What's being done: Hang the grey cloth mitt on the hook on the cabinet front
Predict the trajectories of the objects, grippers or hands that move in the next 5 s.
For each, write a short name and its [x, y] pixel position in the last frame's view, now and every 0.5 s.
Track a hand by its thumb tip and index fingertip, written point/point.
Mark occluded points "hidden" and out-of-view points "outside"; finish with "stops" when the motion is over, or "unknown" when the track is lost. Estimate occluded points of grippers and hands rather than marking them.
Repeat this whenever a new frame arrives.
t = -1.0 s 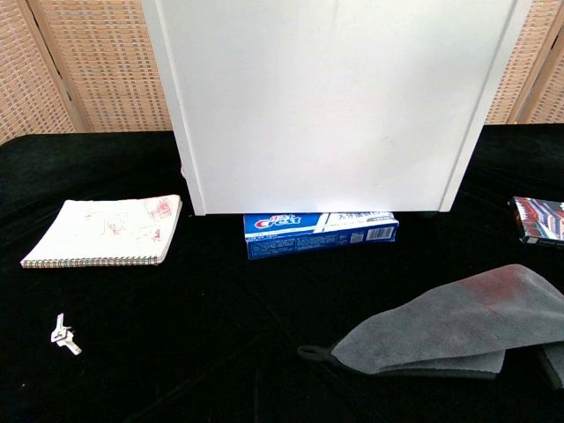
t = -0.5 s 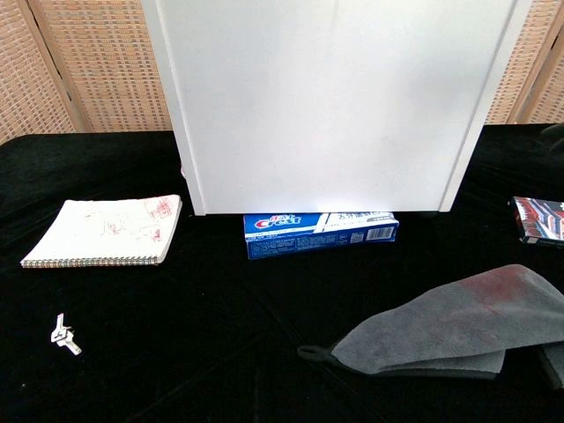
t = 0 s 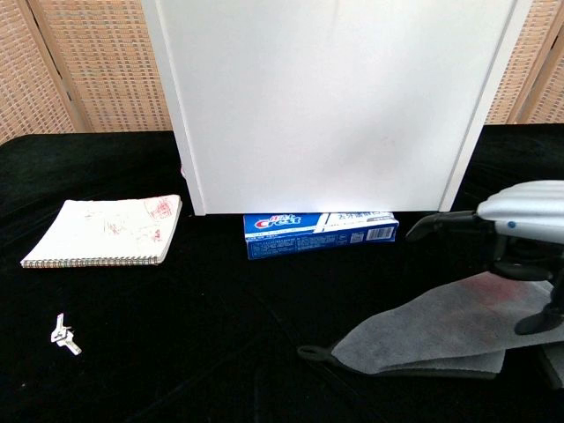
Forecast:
grey cloth mitt: [467, 326] [467, 326] [467, 326] [473, 324] [470, 287] [449, 139] [456, 119] [450, 110] [444, 104] [437, 106] [434, 105]
right robot hand: [516, 330]/[407, 238] [437, 360]/[362, 297] [435, 368]/[366, 317] [418, 356]/[401, 315] [398, 280]/[388, 236] [443, 94]/[427, 35] [448, 66]/[436, 13] [438, 55]/[422, 6] [430, 48]/[412, 1] [422, 55]/[403, 6] [419, 57]/[398, 7]

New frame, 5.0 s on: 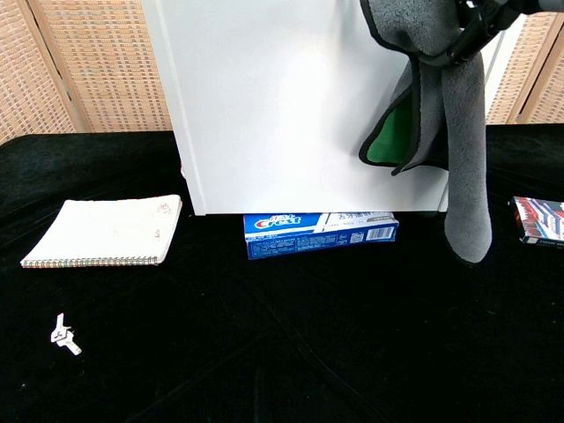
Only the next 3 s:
grey cloth mitt: [434, 105] [434, 106] [432, 100] [437, 103] [386, 181] [381, 181] [381, 181]
right robot hand: [419, 57]/[398, 7] [420, 61]/[398, 11] [419, 49]/[397, 2] [428, 55]/[402, 6] [441, 74]/[412, 9] [469, 77]/[443, 15] outside

